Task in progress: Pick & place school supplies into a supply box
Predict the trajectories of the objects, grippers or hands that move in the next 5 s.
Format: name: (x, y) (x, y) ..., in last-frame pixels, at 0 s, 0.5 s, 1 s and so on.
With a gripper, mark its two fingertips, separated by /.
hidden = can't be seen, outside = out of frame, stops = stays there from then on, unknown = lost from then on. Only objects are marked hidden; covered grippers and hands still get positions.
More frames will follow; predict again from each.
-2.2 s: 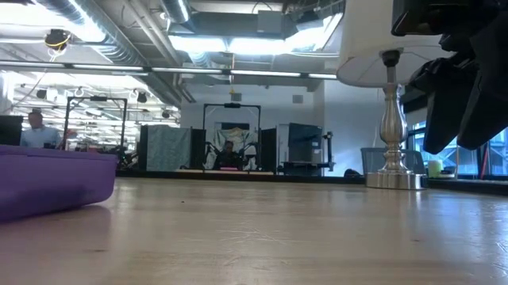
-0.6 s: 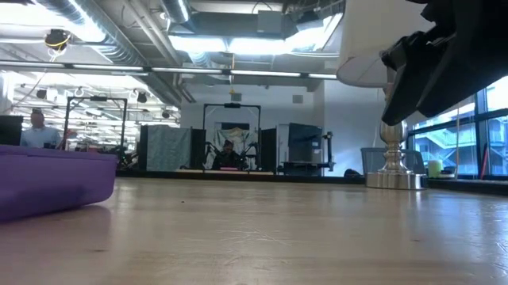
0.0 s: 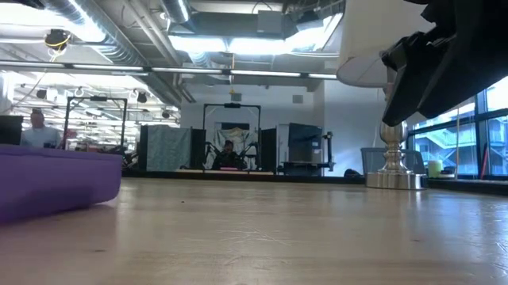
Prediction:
purple translucent supply box: (38, 182) (52, 173) (114, 196) (171, 210) (222, 211) (222, 211) (222, 211) (222, 211) (220, 211) (210, 211) (210, 211)
robot's left gripper: outside outside outside (99, 159)/(99, 158) (121, 145)/(121, 144) (144, 71)/(145, 71) (143, 57)/(143, 57) (52, 88)/(52, 88) (0, 87)/(0, 86) outside outside
robot's right gripper: (421, 116)/(388, 123) (428, 116)/(393, 123) (436, 120)/(399, 126) (381, 104)/(357, 110) (332, 112)/(320, 114) (300, 130)/(299, 127) (351, 95)/(335, 105) (328, 116)/(314, 122) (319, 138)/(307, 140) (313, 150)/(302, 152) (314, 151)/(302, 152)

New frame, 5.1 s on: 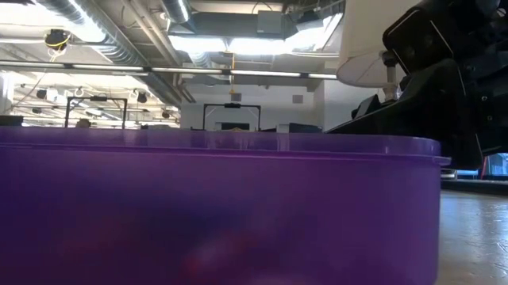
purple translucent supply box: (210, 211) (210, 211) (210, 211) (210, 211) (209, 211) (203, 210) (184, 207) (168, 204) (169, 200) (170, 196) (188, 193)
robot's left gripper: outside outside outside outside outside outside outside outside outside outside (7, 213)/(7, 213)

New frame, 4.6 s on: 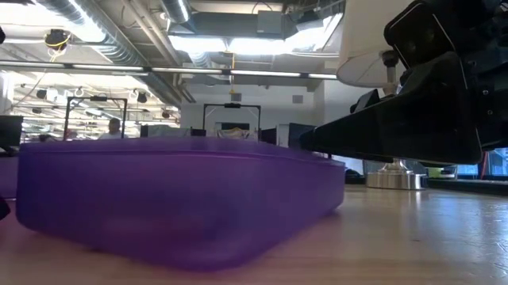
purple translucent supply box: (171, 196) (192, 193) (214, 190) (220, 188) (221, 188) (230, 187) (240, 187) (251, 187) (230, 189) (225, 196) (225, 196)
robot's left gripper: outside (27, 207)/(27, 207) (73, 195)/(72, 195) (65, 176)/(65, 176) (29, 178)/(29, 178) (59, 176)/(59, 176) (92, 178)/(92, 179) (108, 174)/(108, 174) (119, 169)/(119, 169) (121, 165)/(121, 166) (125, 159)/(125, 159)
robot's right gripper: (312, 140)/(301, 143) (312, 141)/(301, 143) (311, 143)/(300, 144) (305, 142)/(296, 145) (300, 99)/(302, 103) (316, 160)/(322, 159) (309, 158)/(317, 156) (302, 176)/(308, 175) (314, 183)/(317, 187) (360, 210)/(357, 206) (350, 202)/(343, 199)

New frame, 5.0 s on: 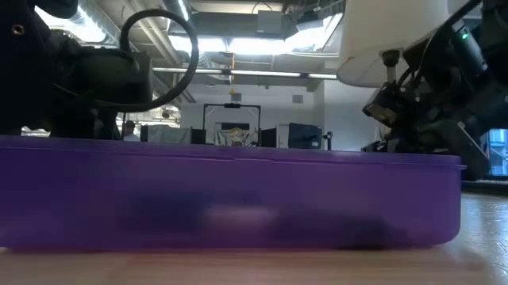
purple translucent supply box: (225, 196) (246, 197) (242, 194) (238, 190) (228, 169) (223, 184) (238, 193) (240, 185) (241, 177) (248, 171) (253, 161)
robot's left gripper: (125, 159)/(125, 159) (131, 167)/(131, 167) (132, 169)/(132, 169) (133, 167)/(133, 168) (130, 166)/(130, 167) (108, 162)/(108, 162) (108, 156)/(108, 156) (97, 132)/(97, 132) (85, 119)/(85, 120) (74, 104)/(74, 104) (97, 48)/(97, 48)
robot's right gripper: (350, 202)/(343, 199) (331, 200)/(325, 198) (310, 187)/(304, 185) (306, 171)/(299, 170) (304, 163)/(295, 153) (302, 155)/(293, 147) (302, 143)/(292, 134) (293, 128)/(285, 121) (285, 108)/(276, 101) (289, 102)/(279, 95) (283, 69)/(271, 66)

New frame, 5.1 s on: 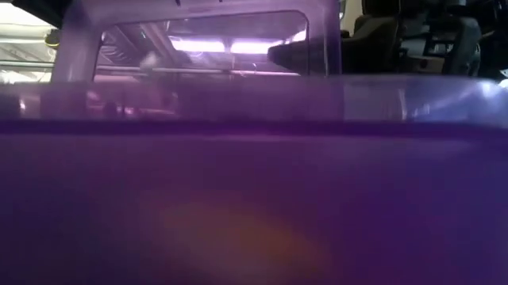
purple translucent supply box: (254, 158) (254, 152) (254, 150) (254, 150) (254, 150) (254, 151) (252, 158) (218, 167) (164, 174) (143, 177) (143, 177)
robot's left gripper: (99, 45)/(99, 46) (102, 47)/(102, 47) (95, 50)/(95, 50) (129, 18)/(129, 18) (141, 101)/(140, 101) (67, 83)/(66, 82) (89, 124)/(89, 124) (158, 158)/(158, 158) (169, 47)/(169, 47) outside (142, 47)/(142, 47)
robot's right gripper: (282, 59)/(269, 57) (291, 3)/(260, 11) outside/(289, 18) (263, 7)/(231, 40) (273, 52)/(237, 76) (267, 68)/(233, 88) (263, 135)/(236, 141) (264, 179)/(243, 173) (285, 29)/(270, 39) outside/(386, 16) (397, 64)/(385, 76)

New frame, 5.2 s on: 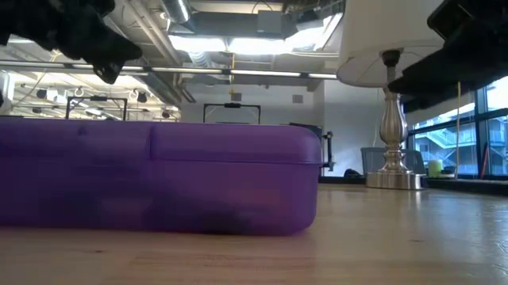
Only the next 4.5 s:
robot's left gripper: (140, 53)/(140, 53) (131, 68)/(131, 67) (133, 79)/(133, 79) stops
robot's right gripper: (399, 74)/(387, 85) (401, 91)/(392, 101) (402, 87)/(395, 95) (415, 55)/(405, 64) stops

